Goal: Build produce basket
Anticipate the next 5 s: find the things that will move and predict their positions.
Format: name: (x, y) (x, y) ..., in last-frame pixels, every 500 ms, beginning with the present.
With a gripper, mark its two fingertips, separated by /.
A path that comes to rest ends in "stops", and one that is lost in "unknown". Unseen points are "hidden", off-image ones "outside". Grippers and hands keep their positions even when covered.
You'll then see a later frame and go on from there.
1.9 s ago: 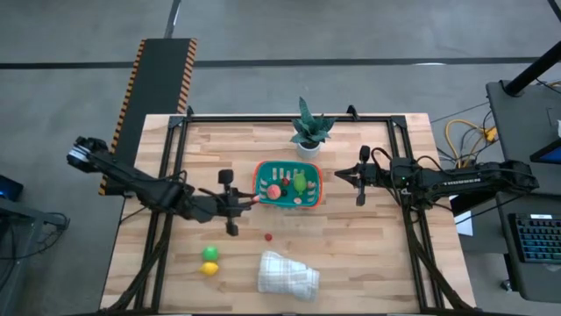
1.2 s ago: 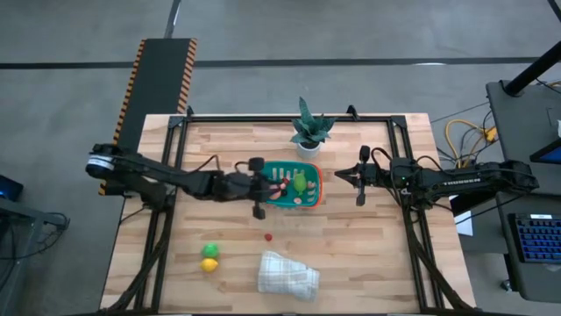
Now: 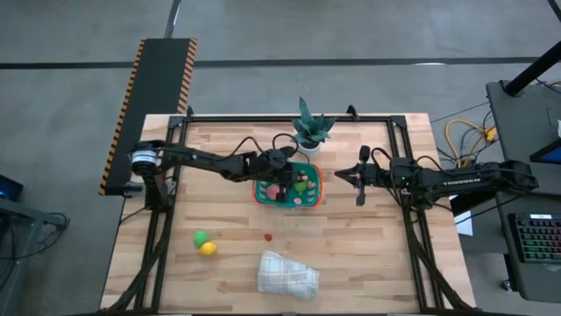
small pink fruit: (304, 178) (306, 178) (306, 180) (305, 200) stops
yellow lemon: (208, 248) (206, 247) (208, 249) (210, 253) (213, 259) (213, 256) stops
robot's left gripper: (305, 175)/(304, 177) (306, 174)/(306, 176) (307, 170)/(307, 178) (298, 176)/(294, 194) (249, 190)/(250, 208) (254, 208)/(254, 225) (261, 218)/(258, 234) (269, 228)/(260, 242) (273, 228)/(265, 241) (276, 234)/(266, 245) (276, 234)/(268, 244)

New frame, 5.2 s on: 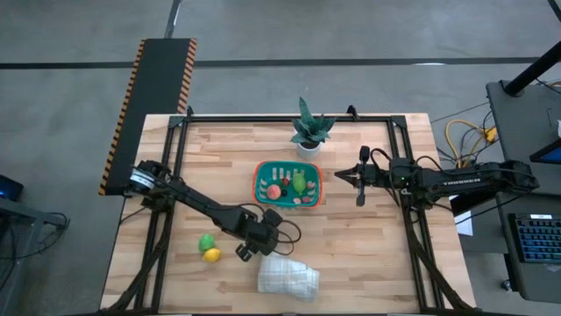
small red berry: hidden hidden hidden hidden hidden hidden hidden (248, 188) (260, 181) (273, 174) (288, 174)
robot's left gripper: (275, 235)/(269, 243) (273, 237)/(270, 241) (274, 236)/(272, 240) (270, 231)/(268, 235) (271, 224)/(270, 228) (273, 217)/(272, 222) (252, 194)/(253, 199) (245, 180)/(246, 185) (254, 174)/(255, 178) (273, 169)/(274, 173) (290, 169)/(290, 173)

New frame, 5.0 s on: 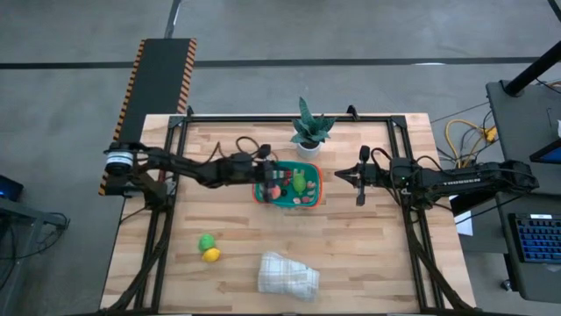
small red berry: (288, 174) (287, 175) (282, 175) hidden hidden hidden hidden hidden (288, 188) stops
robot's left gripper: (290, 169)/(290, 173) (288, 172)/(288, 176) (284, 169)/(284, 173) (278, 166)/(278, 170) (278, 164)/(278, 168) (275, 168)/(275, 172) (275, 167)/(275, 173) (279, 161)/(280, 176) (265, 173)/(265, 190) (228, 193)/(232, 207) (209, 217)/(218, 228)

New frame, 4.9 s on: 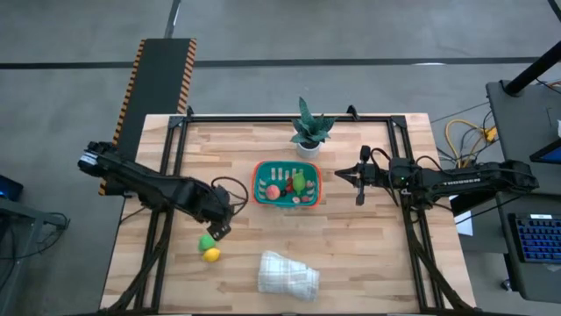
robot's left gripper: (213, 213)/(221, 225) (202, 228)/(210, 240) (201, 233)/(210, 244) (204, 236)/(212, 247) (201, 236)/(210, 248) (200, 236)/(209, 247) (198, 235)/(206, 246) (198, 234)/(206, 244) (196, 232)/(205, 243) stops

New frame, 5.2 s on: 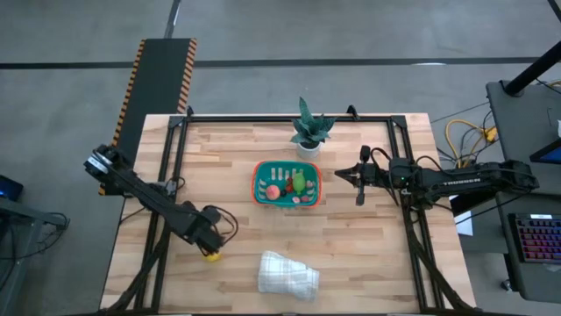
green lime: hidden hidden (244, 195) (259, 183) (271, 174) (273, 174) (274, 174) (274, 174) (274, 174) (276, 178) (278, 181)
robot's left gripper: (201, 228)/(207, 238) (225, 210)/(229, 220) (248, 185)/(252, 198) (267, 174)/(269, 186) (278, 165)/(280, 176) (280, 165)/(282, 176) (277, 167)/(279, 178) (277, 166)/(280, 178) (277, 166)/(280, 178) (277, 165)/(281, 179) (271, 167)/(274, 184)

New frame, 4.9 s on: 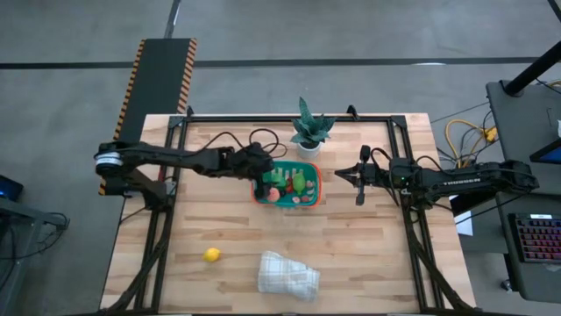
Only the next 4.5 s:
robot's left gripper: (275, 163)/(278, 181) (236, 198)/(240, 216) (215, 226)/(221, 244) (210, 242)/(216, 261) (212, 244)/(216, 263) (215, 250)/(218, 269) (212, 249)/(216, 267) (215, 254)/(217, 266) (217, 254)/(219, 264) (234, 231)/(236, 242)

